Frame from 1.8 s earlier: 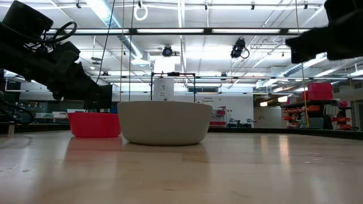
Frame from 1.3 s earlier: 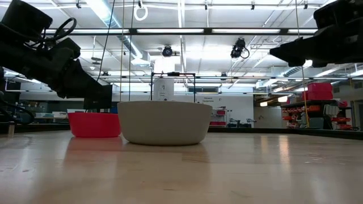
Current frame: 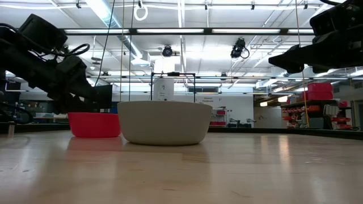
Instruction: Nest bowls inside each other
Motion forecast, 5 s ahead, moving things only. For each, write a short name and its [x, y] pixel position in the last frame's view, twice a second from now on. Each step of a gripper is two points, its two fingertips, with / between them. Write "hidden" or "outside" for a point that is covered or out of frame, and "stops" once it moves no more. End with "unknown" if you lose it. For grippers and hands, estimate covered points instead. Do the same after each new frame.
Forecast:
red bowl: [95, 125] [95, 125] [95, 125] [95, 125] [103, 112] [111, 100] [120, 87] [120, 56] [137, 45] [157, 52] [161, 63]
robot's left gripper: [93, 113]/[100, 100] [94, 122]/[101, 112] [100, 124]/[106, 118] [103, 121]/[106, 117] [104, 120]/[105, 118] [107, 115]/[107, 115] [124, 81]/[124, 81] [126, 53]/[126, 53] [139, 46]/[139, 46] [164, 52]/[164, 52] [163, 68]/[163, 68]

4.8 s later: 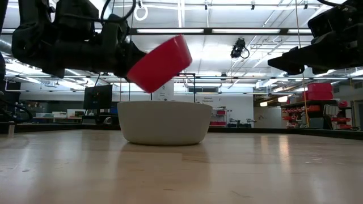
red bowl: [160, 63] [163, 62] [162, 74] [162, 87] [163, 101] [163, 106] stops
robot's left gripper: [164, 63]/[164, 63] [167, 62]/[167, 62] [166, 72]/[166, 72] [163, 87]/[163, 87] [162, 100]/[162, 100] [168, 97]/[168, 94] [171, 83]/[173, 76] [176, 58]/[178, 50] [176, 58]/[177, 54] [174, 73]/[174, 67] [180, 71]/[182, 65]

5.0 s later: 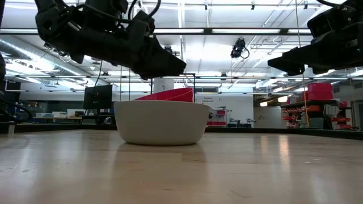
red bowl: [162, 107] [161, 110] [159, 113] stops
robot's left gripper: [180, 71]/[182, 65] [188, 89]/[192, 86] [191, 83]/[193, 80] [153, 59]/[152, 54] [89, 62]/[75, 51] [35, 56]/outside [9, 84]/outside outside outside outside outside
robot's right gripper: [282, 57]/[267, 64] [281, 57]/[268, 64] [281, 58]/[268, 64] [283, 59]/[271, 65] [287, 57]/[275, 64] [288, 60]/[277, 66] [288, 60]/[276, 66] [289, 58]/[275, 66] [290, 58]/[275, 67] stops

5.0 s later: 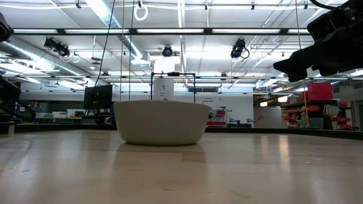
red bowl: [158, 115] [158, 115] [158, 115] [158, 115] [158, 115] [158, 115] [158, 115] [158, 115] [158, 115] [150, 114] hidden
large beige bowl: [162, 122] [162, 122] [162, 122] [162, 122] [162, 122] [162, 122] [162, 122] [162, 122] [162, 122] [152, 122] [143, 122]
yellow bowl: hidden [0, 107] [23, 94] [63, 77] [103, 65] [126, 66] [144, 71] [151, 73] [147, 82] [139, 94] [135, 103]
robot's left gripper: outside [3, 100]/[2, 100] [57, 71]/[57, 71] [103, 44]/[103, 44] [118, 47]/[118, 47] [148, 46]/[148, 46] [155, 54]/[155, 54] [155, 61]/[155, 61] [154, 67]/[154, 67] [150, 79]/[150, 79] [149, 91]/[149, 91]
robot's right gripper: [292, 57]/[273, 67] [292, 57]/[273, 67] [291, 58]/[274, 67] [290, 58]/[275, 66] [292, 35]/[277, 42] [292, 40]/[279, 46] [292, 42]/[280, 48] [293, 42]/[279, 48] [294, 41]/[278, 49] stops

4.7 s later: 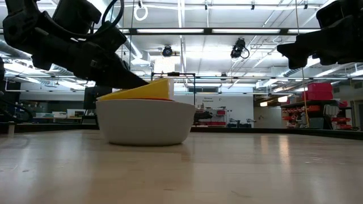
large beige bowl: [146, 122] [141, 122] [137, 122] stops
yellow bowl: [135, 99] [135, 105] [132, 106] [130, 106] [132, 106] stops
robot's left gripper: [147, 85]/[147, 85] [151, 93]/[151, 93] [147, 96]/[147, 96] [151, 94]/[150, 94] [153, 95]/[148, 93] [163, 78]/[158, 75] [136, 28]/[129, 19] [106, 17]/[94, 3] [89, 30]/[74, 16] [80, 33]/[60, 18] [74, 36]/[50, 22]
robot's right gripper: [296, 40]/[277, 49] [297, 41]/[276, 51] [298, 44]/[276, 56] [298, 44]/[278, 55] [296, 46]/[279, 56] [295, 48]/[280, 56] [304, 38]/[287, 48] outside/[307, 10] [333, 17]/[311, 29] [354, 18]/[322, 33] outside/[355, 24]

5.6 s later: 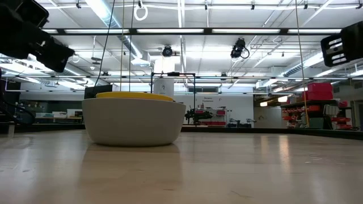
robot's left gripper: [73, 54]/[53, 40] [69, 43]/[43, 28] [77, 38]/[54, 23] [98, 66]/[89, 59] [101, 61]/[91, 54] [100, 51]/[91, 43] [97, 50]/[88, 40] [97, 55]/[87, 45] [97, 57]/[87, 48] [98, 61]/[89, 52] [98, 61]/[89, 52]
robot's right gripper: outside/[362, 28] outside [337, 36]/[303, 47] [291, 62]/[279, 67] [288, 62]/[277, 66] [288, 62]/[278, 67] [288, 62]/[279, 66] [289, 61]/[280, 65] [297, 55]/[285, 60] [282, 49]/[274, 54] [280, 67]/[274, 71]

